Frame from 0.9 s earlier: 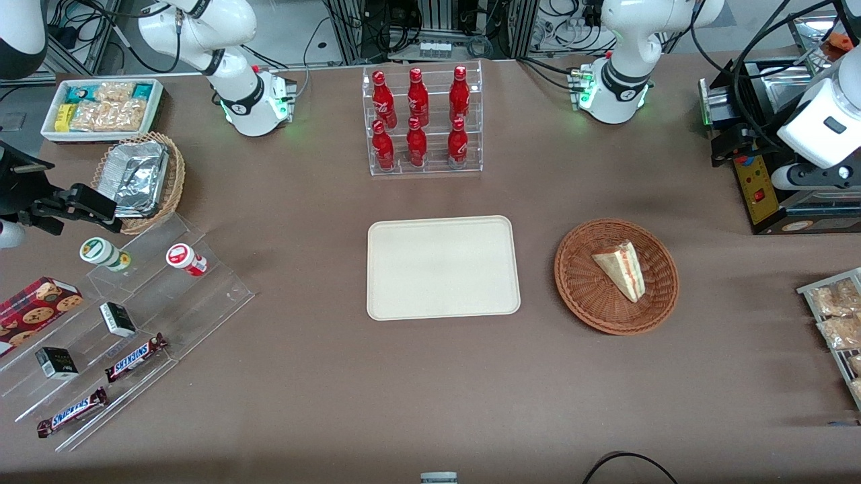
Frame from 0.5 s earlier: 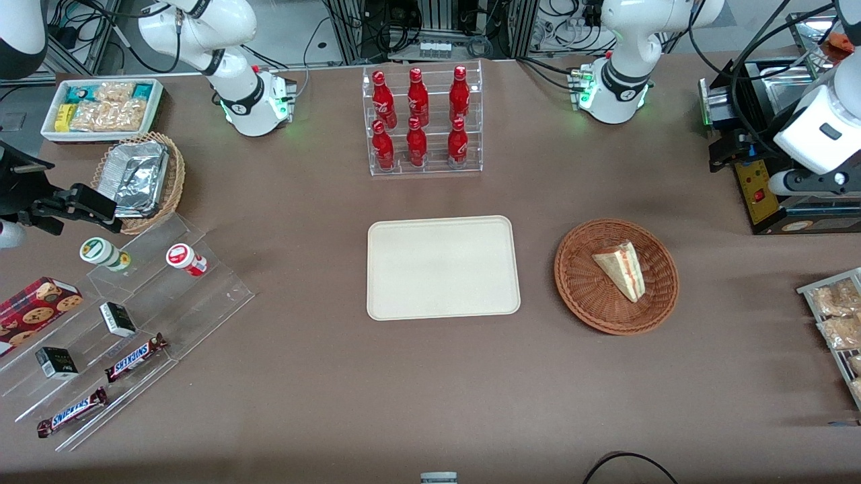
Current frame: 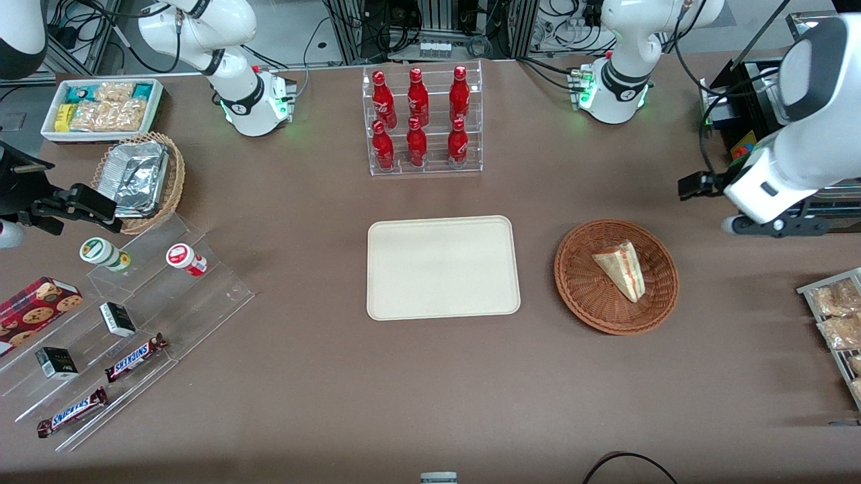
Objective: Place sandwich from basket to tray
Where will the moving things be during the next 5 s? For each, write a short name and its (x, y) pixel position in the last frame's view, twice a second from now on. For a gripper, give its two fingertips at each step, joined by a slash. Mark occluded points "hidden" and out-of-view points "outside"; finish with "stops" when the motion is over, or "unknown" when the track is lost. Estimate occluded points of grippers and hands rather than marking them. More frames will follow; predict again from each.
triangular sandwich: (620, 269) (620, 269) (620, 269) (620, 269) (620, 269) (620, 269) (620, 269) (621, 269) (609, 259) (542, 261) (475, 266)
gripper: (684, 196)/(734, 197) (656, 225)/(700, 226) (641, 236)/(682, 237) (626, 245)/(664, 234) (617, 257)/(647, 239) (610, 260)/(637, 240) (610, 264)/(632, 247) (618, 260)/(624, 256) (613, 242)/(618, 239) (540, 243)/(546, 242) (470, 247)/(475, 246)

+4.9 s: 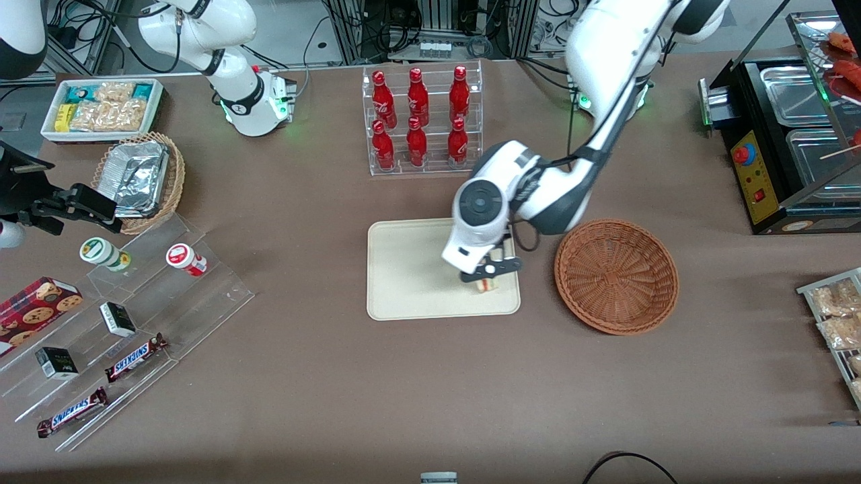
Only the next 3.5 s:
triangular sandwich: (480, 265) (447, 270) stops
gripper: (479, 247)/(485, 246) (441, 254)/(446, 252) (439, 257)/(447, 255) (422, 261)/(454, 252) (443, 249)/(482, 236) (497, 252)/(538, 240) (567, 239)/(612, 231) (642, 200)/(692, 199)

